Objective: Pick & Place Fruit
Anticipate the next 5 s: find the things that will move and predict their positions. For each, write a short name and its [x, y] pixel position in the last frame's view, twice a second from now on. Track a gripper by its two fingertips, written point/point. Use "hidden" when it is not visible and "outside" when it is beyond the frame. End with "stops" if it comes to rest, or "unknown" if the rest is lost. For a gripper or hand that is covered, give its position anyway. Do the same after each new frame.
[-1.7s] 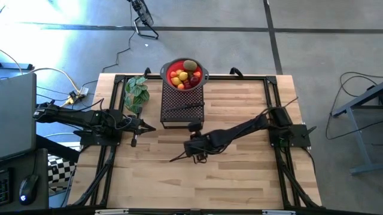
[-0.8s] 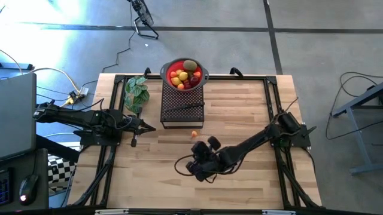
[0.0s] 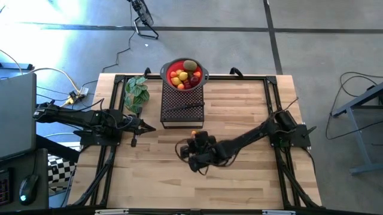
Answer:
robot's right gripper: [188, 140]/[188, 140] [177, 146]/[177, 146] [188, 142]/[188, 142] [192, 137]/[192, 137] [196, 137]/[196, 137] [193, 137]/[196, 136] [188, 137]/[198, 135] [191, 134]/[200, 133] [191, 133]/[199, 132] stops

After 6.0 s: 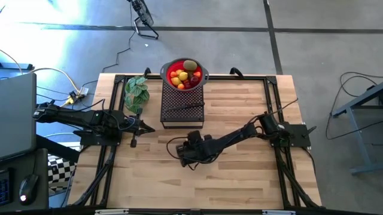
small orange fruit: hidden [181, 136] [181, 113] [185, 82] [183, 82] [181, 81] stops
robot's right gripper: [187, 139]/[191, 137] [179, 139]/[183, 137] [177, 116]/[181, 113] [184, 81]/[189, 79] [187, 74]/[191, 71] [186, 75]/[193, 69] [191, 90]/[191, 90] [185, 113]/[185, 113] [207, 121]/[207, 121] [223, 117]/[223, 117] [223, 118]/[223, 118]

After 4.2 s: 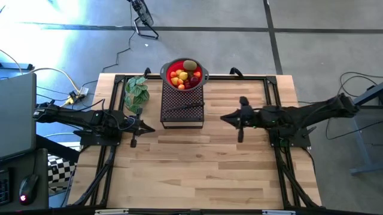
robot's left gripper: [155, 131]/[155, 131] [155, 130]/[155, 130] [149, 127]/[149, 128] [144, 128]/[144, 128] [149, 129]/[149, 129] stops
robot's right gripper: [219, 117]/[219, 117] [223, 118]/[223, 117] [223, 119]/[223, 118] [223, 119]/[223, 119] [223, 119]/[223, 119] [224, 120]/[224, 120] [232, 112]/[232, 112] [245, 110]/[245, 110] [251, 112]/[251, 112] [253, 112]/[253, 112] [246, 118]/[246, 117]

